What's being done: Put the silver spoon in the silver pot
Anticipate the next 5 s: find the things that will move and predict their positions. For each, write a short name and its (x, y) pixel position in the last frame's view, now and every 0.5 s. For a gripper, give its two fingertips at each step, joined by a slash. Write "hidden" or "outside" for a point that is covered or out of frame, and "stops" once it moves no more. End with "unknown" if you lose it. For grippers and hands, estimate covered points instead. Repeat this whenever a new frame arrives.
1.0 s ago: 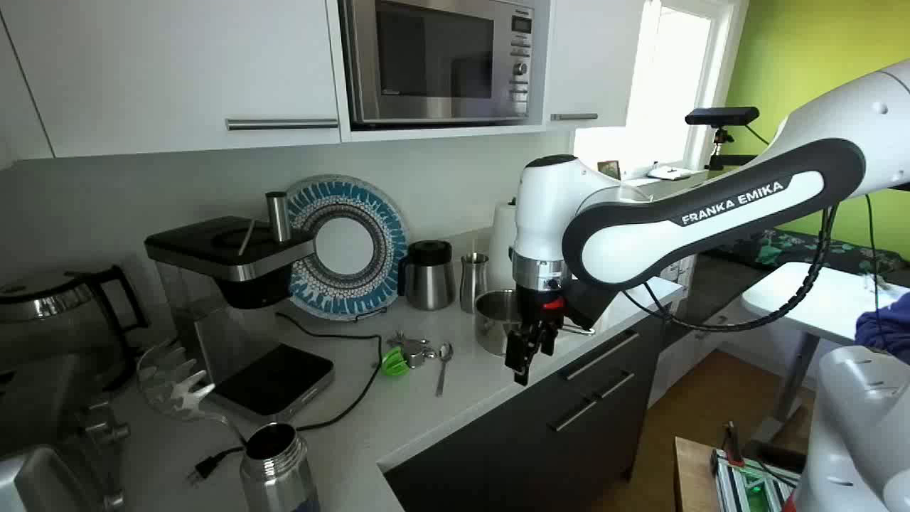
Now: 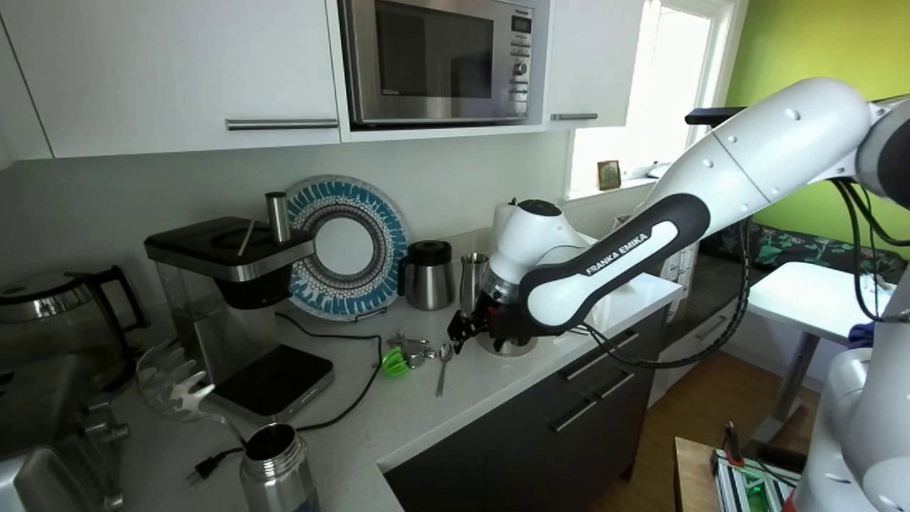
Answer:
silver spoon: (444, 366) (444, 366) (444, 366) (444, 366) (444, 366) (443, 361) (432, 340) (424, 314) (441, 307) (467, 299) (494, 291)
gripper: (494, 347)/(457, 350) (490, 351)/(453, 352) (472, 361)/(437, 363) (454, 360)/(437, 362) (456, 363)/(434, 366) (446, 364)/(443, 364) (429, 337)/(426, 337) (422, 305)/(419, 304) (439, 293)/(435, 292) (478, 297)/(474, 296) (488, 296)/(485, 294)

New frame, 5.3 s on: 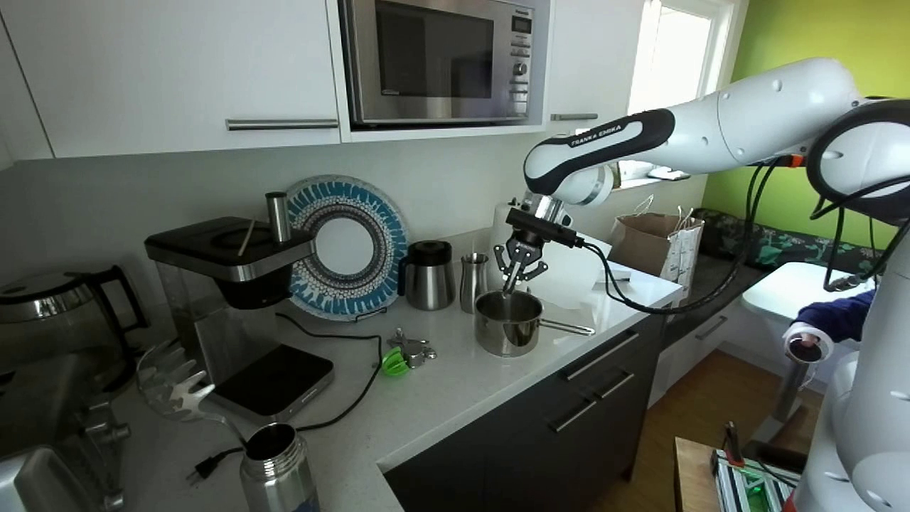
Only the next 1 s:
gripper: (508, 293)/(505, 292) (504, 307)/(501, 306) (497, 325)/(493, 323)

